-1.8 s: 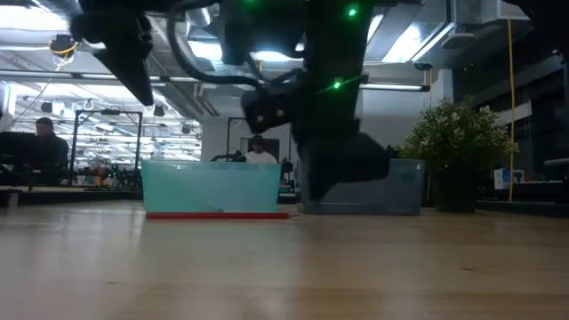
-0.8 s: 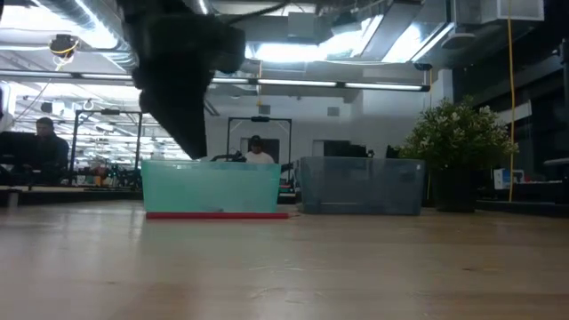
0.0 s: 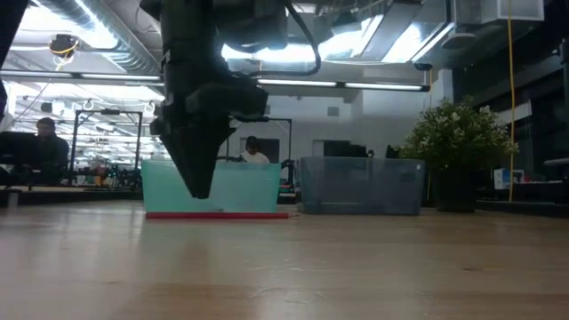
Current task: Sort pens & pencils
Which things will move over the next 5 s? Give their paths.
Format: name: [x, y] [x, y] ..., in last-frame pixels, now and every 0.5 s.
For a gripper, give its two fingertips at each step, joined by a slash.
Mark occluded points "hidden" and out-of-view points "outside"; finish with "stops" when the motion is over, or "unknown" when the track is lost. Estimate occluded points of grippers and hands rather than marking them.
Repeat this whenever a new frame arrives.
red pencil: [220, 215] [220, 215] [220, 215] [216, 214] [214, 213] [214, 213] [214, 213] [214, 213] [214, 214] [211, 215] [206, 217]
robot's left gripper: [198, 196]/[202, 196] [200, 195]/[202, 196] [197, 202]/[200, 205] [189, 216]/[191, 221] [209, 198]/[210, 203] [218, 199]/[219, 204] [215, 208]/[216, 213] [217, 207]/[217, 213] [214, 210]/[214, 215] [214, 215]/[214, 218] [205, 220]/[206, 223]

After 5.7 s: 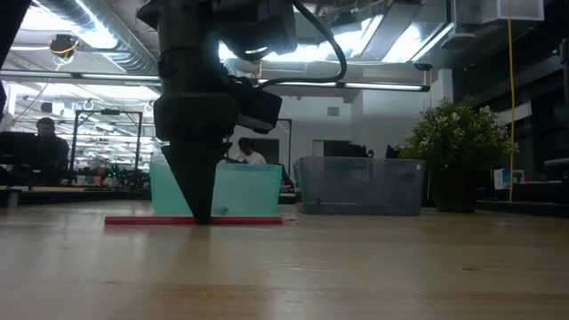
red pencil: [198, 220] [194, 220] [190, 219] [187, 216] [183, 212] [183, 212] [183, 212] [183, 212] [187, 213] [205, 218] [205, 219]
robot's left gripper: [196, 224]/[196, 224] [197, 223]/[197, 223] [202, 201]/[202, 201] [198, 195]/[198, 195] [173, 197]/[172, 201] [183, 203]/[182, 209] [174, 214]/[172, 220] [173, 222]/[170, 227] [178, 224]/[175, 228] [199, 227]/[197, 229] [195, 228]/[193, 230]

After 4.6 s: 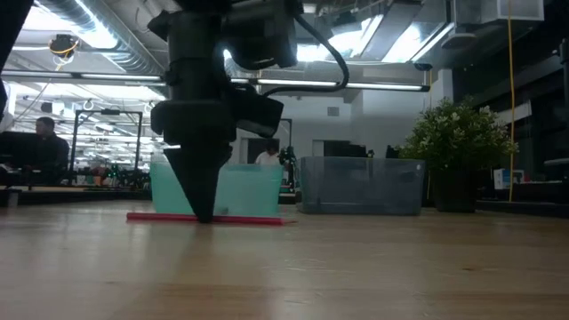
red pencil: [209, 219] [204, 220] [202, 218] [208, 194] [219, 151] [230, 127] [230, 141] [230, 156] hidden hidden hidden
robot's left gripper: [198, 228]/[196, 229] [194, 228]/[193, 229] [203, 219]/[203, 219] [213, 197]/[212, 197] [221, 151]/[221, 152] [237, 117]/[238, 118] [233, 134]/[234, 134] [232, 156]/[233, 156] [246, 175]/[250, 175] [244, 160]/[251, 161] [199, 16]/[204, 11]

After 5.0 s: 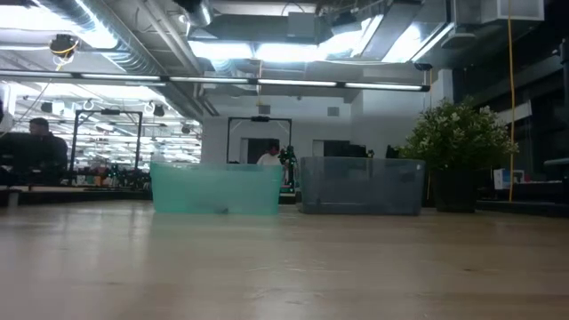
robot's left gripper: [199, 16]/[204, 11] [125, 38]/[126, 30] [104, 67]/[105, 60] [96, 94]/[98, 89] [107, 66]/[107, 57] [116, 58]/[116, 50] [118, 100]/[120, 94] [121, 96]/[121, 92] [119, 116]/[119, 113] [161, 120]/[160, 116] [154, 95]/[152, 92]
robot's right gripper: outside outside [494, 26]/[494, 29] [513, 63]/[513, 64] [512, 64]/[512, 66] [466, 65]/[465, 68] [445, 97]/[444, 99] [444, 112]/[443, 114] stops

